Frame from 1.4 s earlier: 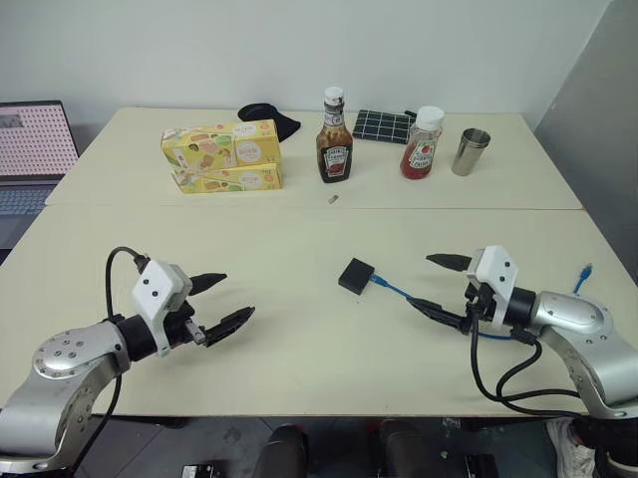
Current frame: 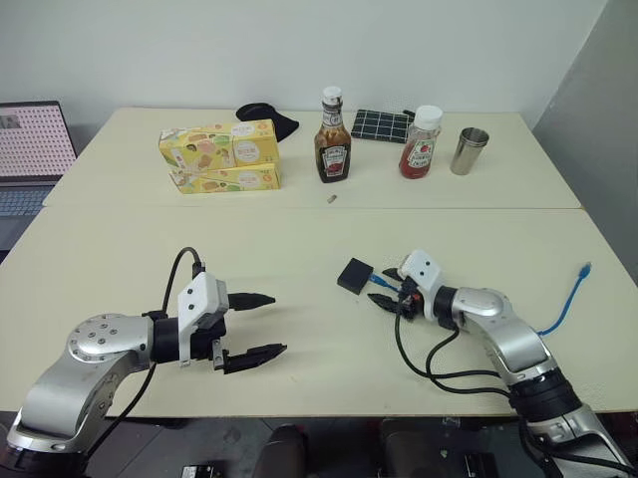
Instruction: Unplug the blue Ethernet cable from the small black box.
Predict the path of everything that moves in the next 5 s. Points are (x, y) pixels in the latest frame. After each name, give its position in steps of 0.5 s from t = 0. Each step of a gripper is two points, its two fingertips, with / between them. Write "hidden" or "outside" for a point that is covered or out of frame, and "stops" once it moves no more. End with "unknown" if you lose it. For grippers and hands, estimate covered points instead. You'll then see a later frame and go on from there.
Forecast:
small black box: (356, 276) (350, 279) (315, 285) (302, 283) (305, 288) (312, 300) (313, 302) stops
blue Ethernet cable: (487, 313) (485, 309) (458, 293) (447, 287) (447, 291) (451, 298) stops
left gripper: (276, 300)/(287, 346) (279, 294)/(294, 331) (293, 277)/(307, 302) (298, 276)/(307, 290) (303, 283)/(310, 294) (313, 293)/(318, 306) (313, 295)/(318, 308) stops
right gripper: (382, 272)/(367, 295) (372, 275)/(368, 283) (337, 268)/(338, 278) (324, 263)/(326, 274) (330, 266)/(332, 289) (349, 268)/(348, 297) (335, 282)/(331, 305) (338, 281)/(334, 303) (340, 280)/(337, 301) (336, 289)/(334, 309) (334, 288)/(328, 309)

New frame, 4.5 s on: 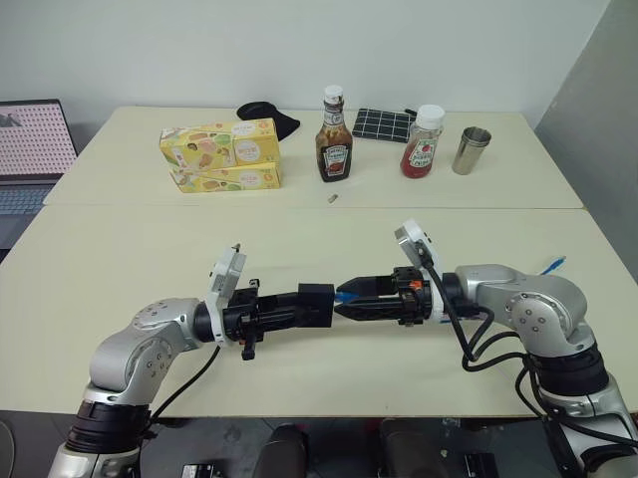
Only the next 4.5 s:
small black box: (316, 306) (317, 305) (317, 305) (317, 307) (307, 308) (290, 299) (274, 279) (213, 226) (211, 234) (208, 241)
blue Ethernet cable: (454, 300) (454, 300) (454, 300) (454, 303) (461, 304) (476, 296) (494, 291) stops
left gripper: (315, 298)/(320, 312) (316, 297)/(321, 312) (316, 297)/(321, 312) (316, 298)/(321, 313) (305, 300)/(311, 315) (288, 293)/(296, 305) (272, 273)/(282, 284) (211, 219)/(224, 231) (196, 249)/(222, 261) (181, 279)/(220, 291)
right gripper: (336, 289)/(334, 309) (334, 288)/(328, 309) (335, 289)/(333, 309) (339, 292)/(335, 304) (353, 286)/(350, 293) (386, 246)/(383, 252) (403, 236)/(392, 248) (342, 237)/(331, 273) (358, 243)/(345, 275) (375, 249)/(360, 277)

